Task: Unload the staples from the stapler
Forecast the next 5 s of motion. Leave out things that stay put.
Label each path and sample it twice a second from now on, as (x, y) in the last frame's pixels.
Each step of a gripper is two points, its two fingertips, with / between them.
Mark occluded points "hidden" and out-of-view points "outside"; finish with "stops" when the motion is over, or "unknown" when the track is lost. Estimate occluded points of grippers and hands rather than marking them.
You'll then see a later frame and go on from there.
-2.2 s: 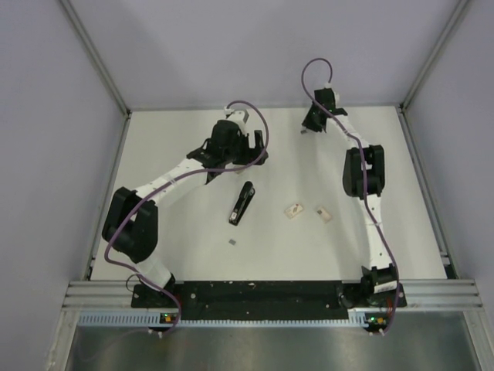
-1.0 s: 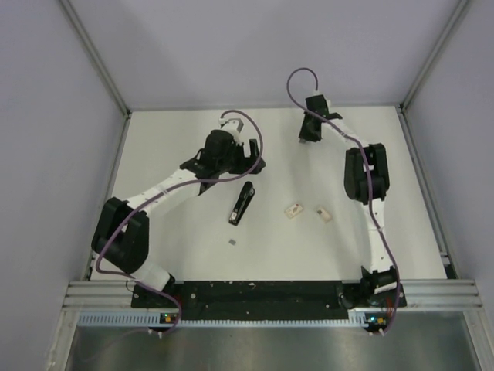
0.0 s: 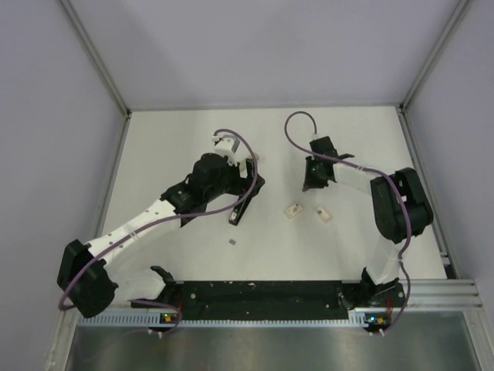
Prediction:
small grey staple strip: (304, 189) (305, 191) (306, 193) (306, 194) (306, 194) (306, 194) (304, 191) (309, 190) (324, 200) (327, 212) (325, 213)
left gripper: (265, 182)/(252, 161) (262, 193)/(251, 171) (259, 203)/(250, 181) (260, 208)/(250, 186) (261, 211)/(252, 189) (263, 214)/(254, 191) (264, 215)/(255, 192) stops
right gripper: (303, 188)/(307, 189) (300, 190)/(309, 194) (298, 192)/(311, 200) (297, 191)/(311, 200) (299, 189)/(311, 198) (300, 187)/(310, 196) (301, 189)/(307, 192) (307, 187)/(312, 190) (322, 198)/(327, 200) (325, 210)/(330, 211) (323, 211)/(328, 212)

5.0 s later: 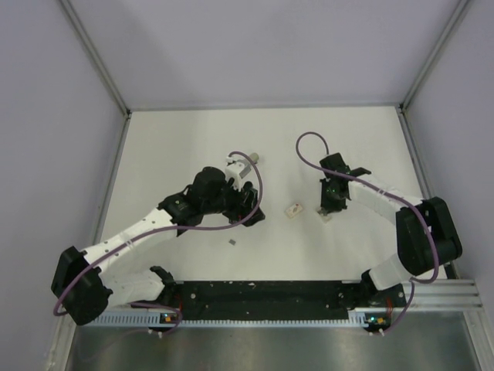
left gripper: (265, 217)/(257, 194) (265, 217)/(257, 194) (265, 217)/(258, 194) (265, 217)/(258, 194) (265, 217)/(258, 194) (265, 217)/(258, 194) (262, 217)/(256, 194) (252, 232)/(249, 210) (241, 248)/(243, 226) (238, 247)/(240, 231) (235, 245)/(237, 236)
right gripper: (323, 211)/(328, 213) (321, 211)/(329, 213) (321, 211)/(330, 212) (322, 210)/(328, 211) (323, 209)/(327, 211) (321, 211)/(326, 212) (317, 207)/(321, 207) (312, 209)/(316, 211) (307, 212)/(311, 215) stops

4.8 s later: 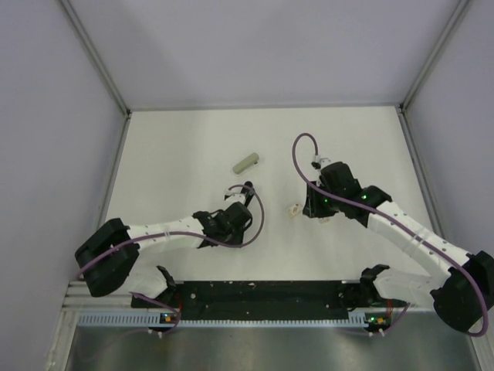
left gripper: (237, 246)/(239, 234) (234, 245)/(235, 239) (233, 245)/(234, 240) (240, 242)/(242, 236) (262, 234)/(263, 230) (284, 226)/(285, 223) (288, 219)/(288, 215) stops
right gripper: (304, 213)/(310, 216) (304, 213)/(310, 217) (304, 214)/(310, 218) (301, 215)/(306, 219) (294, 217)/(297, 221) (288, 217)/(289, 221) (287, 213)/(288, 218) (283, 211)/(285, 216) stops

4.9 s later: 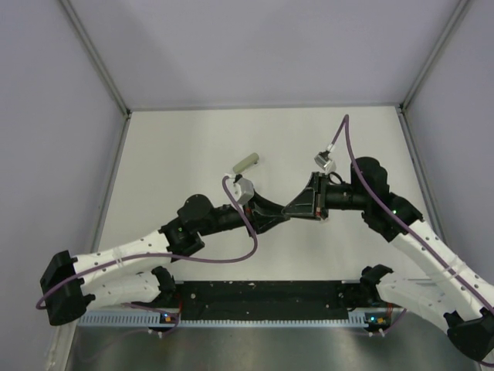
small grey staple strip: hidden (255, 241) (195, 260) (189, 261) (189, 261) hidden hidden hidden hidden hidden hidden
left gripper: (290, 218)/(290, 214) (285, 221)/(280, 205) (271, 215)/(263, 201) (227, 227)/(231, 210) (203, 250)/(214, 236) (182, 264)/(200, 253) (178, 271)/(197, 258) (180, 271)/(196, 259) (182, 267)/(194, 260) (184, 264)/(192, 259) (184, 261)/(191, 257)
right gripper: (282, 210)/(283, 214) (280, 214)/(282, 217) (279, 221)/(282, 224) (265, 226)/(268, 229) (257, 227)/(260, 230) (260, 239)/(262, 241) (259, 242)/(260, 244) stops

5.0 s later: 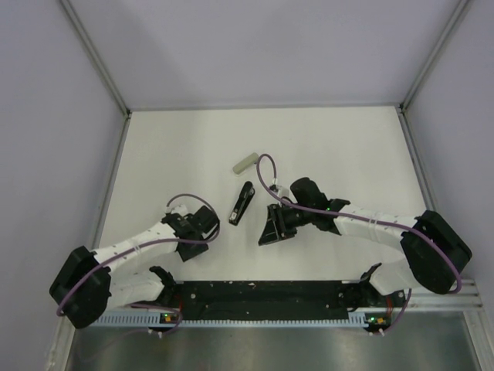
left gripper: (184, 261)/(191, 257) (188, 257)/(193, 254) (189, 255)/(194, 252) (227, 235)/(230, 232) (266, 215)/(267, 211) (290, 200)/(290, 197) (314, 200)/(316, 197) (318, 209)/(321, 206) (320, 213)/(323, 210) stops
right gripper: (259, 243)/(260, 246) (259, 243)/(260, 246) (259, 243)/(261, 246) (270, 232)/(271, 235) (280, 221)/(281, 224) (302, 202)/(304, 205) (318, 200)/(320, 203) (322, 201)/(324, 204) stops

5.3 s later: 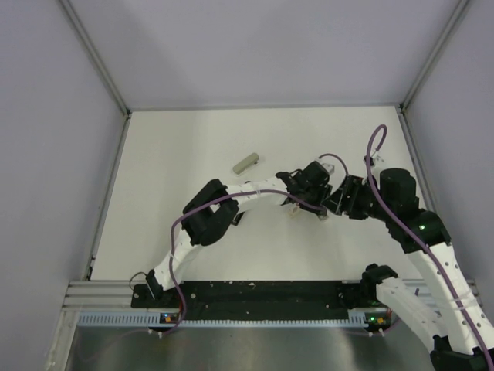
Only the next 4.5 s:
left gripper: (319, 216)/(327, 209) (319, 214)/(330, 206) (319, 212)/(332, 202) (318, 209)/(330, 200) (320, 214)/(329, 207) (320, 215)/(324, 211) (319, 216)/(322, 213) (316, 217)/(319, 214) (313, 213)/(316, 210) (303, 216)/(306, 213)

